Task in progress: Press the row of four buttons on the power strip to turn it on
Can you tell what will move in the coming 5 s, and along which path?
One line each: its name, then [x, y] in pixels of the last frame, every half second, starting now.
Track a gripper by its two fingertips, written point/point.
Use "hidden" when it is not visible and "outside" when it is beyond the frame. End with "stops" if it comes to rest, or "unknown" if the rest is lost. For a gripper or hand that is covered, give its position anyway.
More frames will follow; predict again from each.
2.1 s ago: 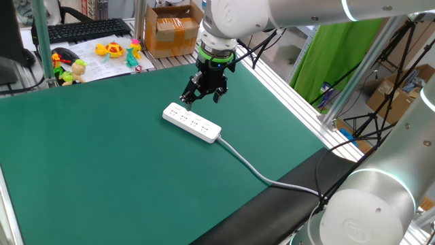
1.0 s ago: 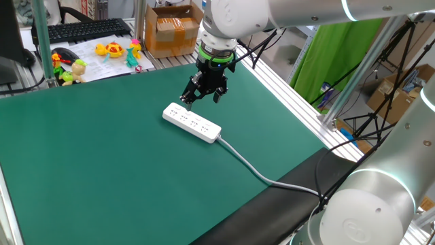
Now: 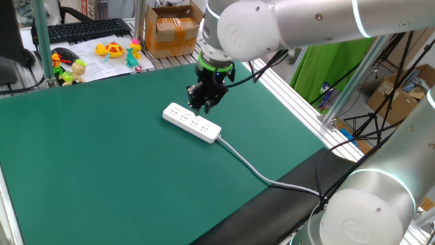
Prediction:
gripper: [194, 114]/[206, 111] [201, 109]/[201, 109] [203, 103]/[203, 103] [208, 101]/[208, 101] [212, 103]/[212, 103] [213, 112]/[213, 112] [212, 117]/[212, 117] stops

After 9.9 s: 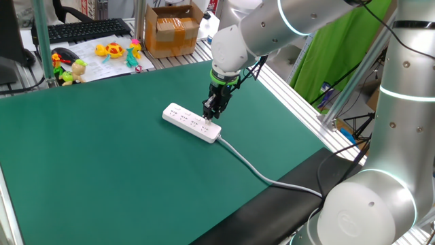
gripper: [208, 122]/[215, 118] [209, 123]/[216, 118] [211, 124]/[218, 119] [211, 124]/[218, 119] [209, 123]/[216, 119] [210, 123]/[217, 119] [207, 122]/[214, 118] [203, 120]/[210, 115] [199, 119]/[207, 114] stops

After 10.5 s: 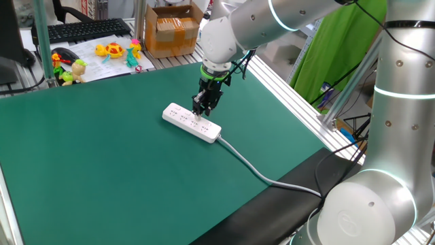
gripper: [198, 119]/[206, 115] [197, 118]/[205, 116] [191, 108]/[199, 105] [190, 108]/[198, 105] [188, 109]/[196, 106] [190, 112]/[197, 109] stops

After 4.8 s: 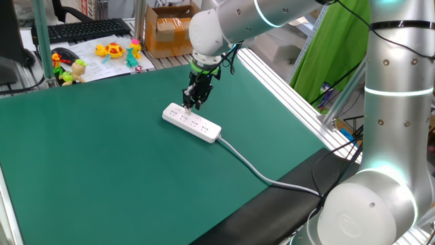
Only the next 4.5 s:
gripper: [189, 112]/[196, 109] [189, 113]/[197, 109] [187, 110]/[195, 107] [183, 109]/[190, 105] [180, 108]/[188, 105] stops

